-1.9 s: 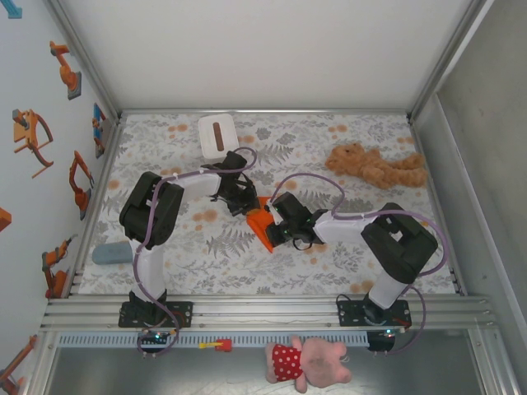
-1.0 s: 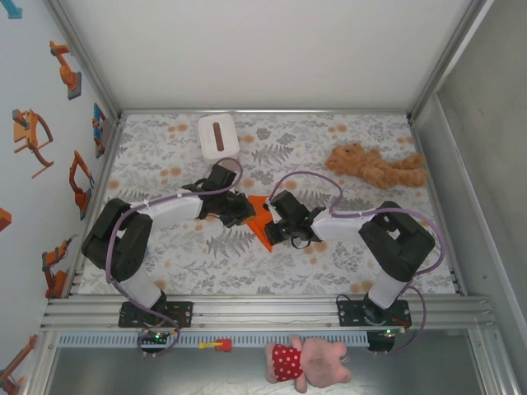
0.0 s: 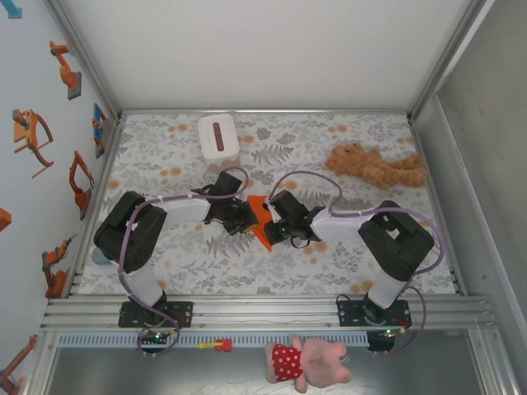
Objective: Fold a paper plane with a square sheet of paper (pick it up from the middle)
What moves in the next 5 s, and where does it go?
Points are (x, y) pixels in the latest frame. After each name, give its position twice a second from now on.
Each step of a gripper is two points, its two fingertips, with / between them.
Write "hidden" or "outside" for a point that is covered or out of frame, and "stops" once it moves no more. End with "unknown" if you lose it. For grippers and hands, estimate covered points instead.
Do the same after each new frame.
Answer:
robot's right gripper: (267, 233)/(267, 232) (267, 233)/(267, 232) (268, 232)/(268, 232) (273, 219)/(277, 219) (261, 229)/(262, 229) (261, 236)/(261, 236) (262, 237)/(262, 237) (263, 237)/(263, 237) (263, 237)/(263, 237) (263, 237)/(263, 237) (267, 240)/(267, 240)

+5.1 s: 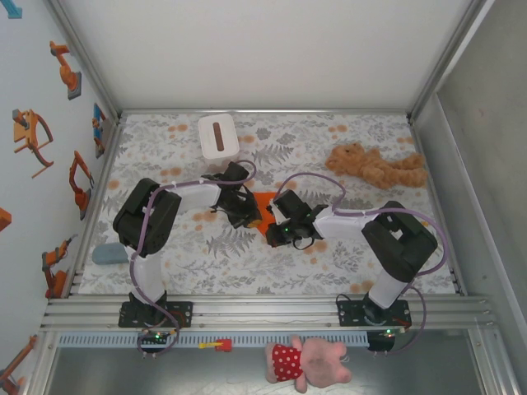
robot's left gripper: (259, 224)/(260, 224) (258, 224)/(260, 224) (259, 224)/(260, 224) (259, 224)/(260, 223) (259, 223)/(260, 223) (261, 219)/(262, 219) (266, 227)/(267, 227) (266, 228)/(266, 228) (259, 218)/(260, 217) (242, 201)/(244, 200) (241, 210)/(248, 207)
robot's right gripper: (268, 240)/(268, 240) (269, 240)/(269, 240) (278, 249)/(278, 249) (272, 239)/(272, 239) (269, 238)/(269, 238) (269, 238)/(269, 238) (269, 238)/(269, 238) (270, 238)/(270, 238) (270, 238)/(270, 238) (272, 238)/(272, 238) (268, 227)/(268, 227)

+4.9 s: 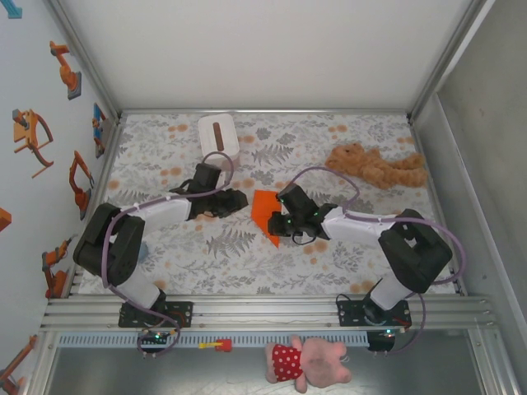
orange folded paper: (267, 213) (267, 213) (268, 212) (267, 212) (261, 209) (255, 207) (250, 205) (247, 206) stops
robot's left gripper: (241, 207)/(247, 204) (247, 216)/(255, 211) (256, 219)/(264, 214) (262, 217)/(268, 213) (262, 217)/(265, 215) (256, 217)/(256, 217) (241, 209)/(241, 209) (240, 210)/(240, 210) (239, 212)/(240, 211) (238, 210)/(240, 208) (235, 210)/(239, 205)
robot's right gripper: (269, 228)/(269, 228) (270, 228)/(270, 228) (272, 227)/(272, 227) (274, 226)/(274, 226) (274, 229)/(274, 229) (276, 225)/(277, 225) (265, 214)/(283, 208) (251, 227)/(260, 219) (248, 225)/(255, 218) (252, 225)/(255, 221) (252, 223)/(254, 221)

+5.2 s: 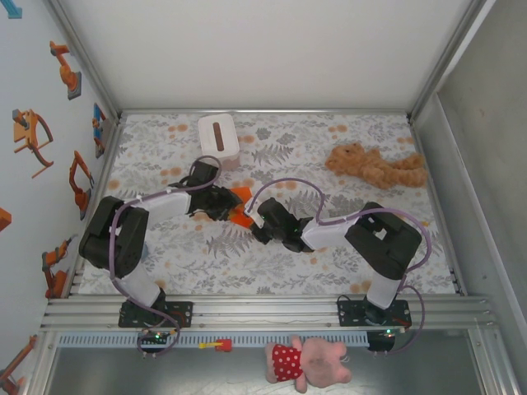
orange folded paper: (243, 207) (243, 207) (242, 207) (238, 211) (233, 217) (233, 224) (233, 225) (233, 226) stops
robot's left gripper: (237, 211)/(241, 206) (241, 208)/(241, 207) (240, 208)/(241, 207) (239, 208)/(241, 206) (216, 201)/(224, 191) (212, 221)/(220, 211) (222, 225)/(229, 218) (224, 227)/(230, 220) stops
robot's right gripper: (252, 224)/(254, 221) (251, 225)/(255, 221) (249, 222)/(253, 218) (250, 221)/(252, 220) (249, 228)/(249, 228) (250, 231)/(250, 231) (245, 230)/(246, 230) (244, 235)/(244, 235) stops

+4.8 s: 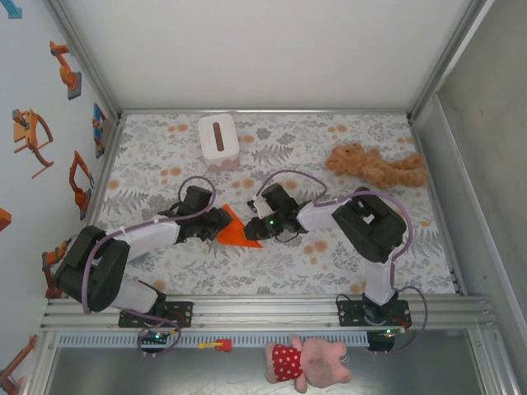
robot's left gripper: (223, 228)/(230, 222) (222, 229)/(229, 223) (222, 229)/(229, 223) (221, 228)/(229, 222) (219, 223)/(225, 217) (234, 224)/(236, 222) stops
robot's right gripper: (243, 237)/(244, 237) (244, 239)/(245, 239) (243, 237)/(245, 237) (244, 238)/(244, 238) (244, 239)/(245, 239) (244, 239)/(244, 239) (245, 238)/(249, 238) (252, 244)/(256, 244) (255, 247)/(257, 247) stops

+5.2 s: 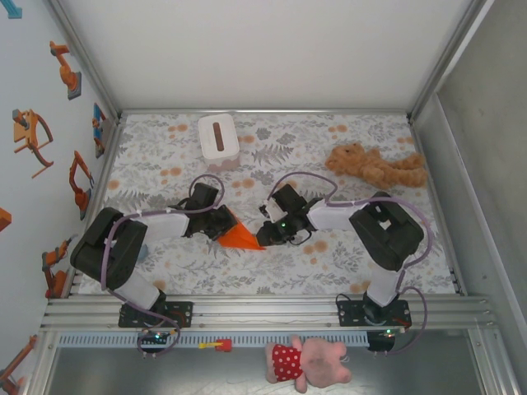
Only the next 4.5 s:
robot's left gripper: (235, 226)/(236, 225) (235, 225)/(237, 224) (236, 225)/(237, 224) (236, 225)/(237, 224) (236, 225)/(236, 224) (237, 225)/(238, 225) (237, 225)/(238, 224) (237, 225)/(238, 224) (242, 225)/(244, 224) (248, 229)/(249, 228)
robot's right gripper: (257, 244)/(260, 244) (256, 230)/(258, 230) (244, 235)/(244, 235) (246, 240)/(246, 240) (249, 241)/(249, 241) (264, 248)/(264, 248) (265, 242)/(266, 242) (255, 240)/(255, 240) stops

